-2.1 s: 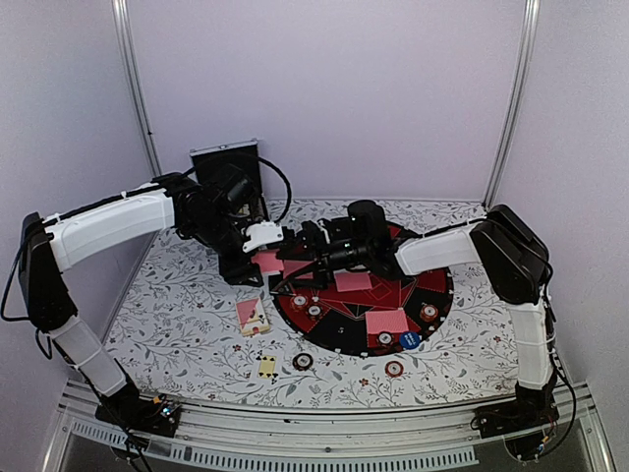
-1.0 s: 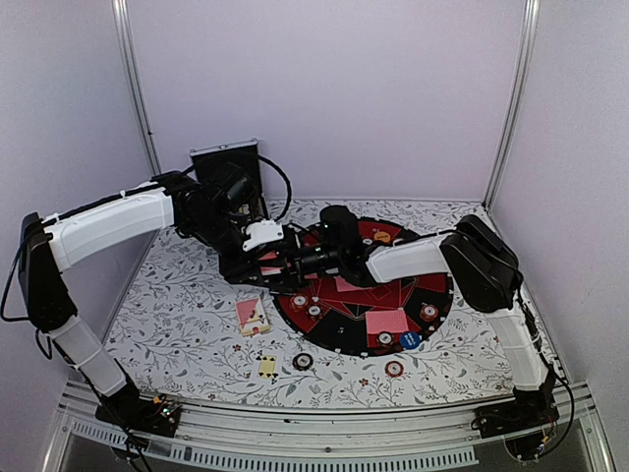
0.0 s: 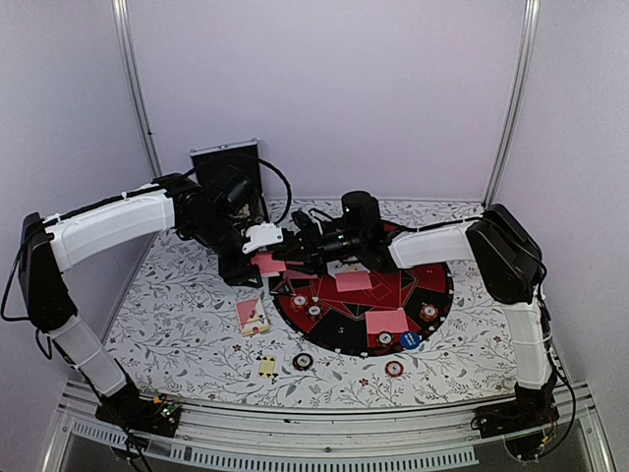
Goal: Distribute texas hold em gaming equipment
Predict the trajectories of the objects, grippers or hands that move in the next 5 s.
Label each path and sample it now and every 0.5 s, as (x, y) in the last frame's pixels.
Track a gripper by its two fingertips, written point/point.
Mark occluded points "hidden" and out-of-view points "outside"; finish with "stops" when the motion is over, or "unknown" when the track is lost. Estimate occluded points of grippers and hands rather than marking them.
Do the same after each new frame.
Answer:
deck of red-backed playing cards: (267, 264) (267, 264) (267, 264) (267, 264) (267, 264) (267, 264) (267, 264) (267, 264) (264, 264) (255, 265) (240, 267)
single red-backed playing card: (269, 262) (269, 262) (269, 262) (270, 262) (272, 262) (272, 262) (272, 262) (284, 259) (323, 257) (349, 262) (354, 273)
robot's left gripper: (256, 261)/(259, 284) (255, 262)/(259, 285) (255, 261)/(259, 284) (256, 259)/(259, 283) (255, 260)/(259, 283) (255, 260)/(259, 283) (255, 260)/(259, 283) (255, 260)/(259, 284) (255, 260)/(259, 284) (251, 262)/(255, 286) (232, 265)/(237, 287)
robot's right gripper: (276, 256)/(279, 264) (280, 257)/(282, 262) (283, 257)/(283, 260) (287, 258)/(287, 259) (290, 247)/(293, 260) (280, 254)/(283, 264) (282, 260)/(282, 262) (301, 257)/(301, 258) (346, 252)/(346, 253) (366, 258)/(366, 258) (369, 271)/(369, 271)

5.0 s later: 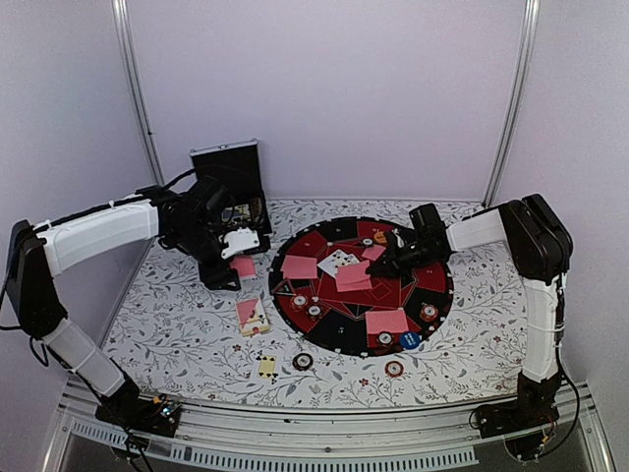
deck of red-backed playing cards: (241, 266) (220, 272) (211, 278) (210, 284) (215, 287) (219, 289) (225, 291) (225, 291) (216, 289) stops
robot's left gripper: (232, 265)/(237, 287) (209, 272)/(216, 293) (201, 278)/(209, 298) (200, 282)/(209, 301) (205, 289)/(214, 307) (210, 287)/(220, 304) (214, 287)/(224, 305) (214, 284)/(228, 311) (211, 281)/(226, 307) (188, 212)/(214, 235) (168, 244)/(197, 257)
robot's right gripper: (369, 271)/(369, 271) (371, 275)/(375, 278) (372, 275)/(379, 278) (379, 258)/(406, 269) (391, 234)/(417, 247) (394, 238)/(420, 251) (395, 233)/(421, 247) (395, 232)/(421, 246) (398, 230)/(424, 244) (422, 220)/(454, 231) (472, 237)/(507, 245)

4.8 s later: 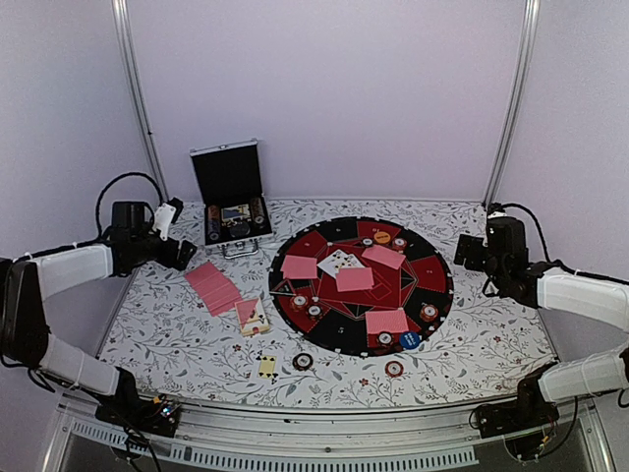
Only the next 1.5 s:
robot's left gripper: (167, 235)/(196, 249) (169, 245)/(198, 255) (166, 236)/(196, 244) (155, 243)/(187, 248)
robot's right gripper: (461, 241)/(497, 247) (490, 247)/(524, 258) (493, 242)/(527, 252) (488, 234)/(521, 240)

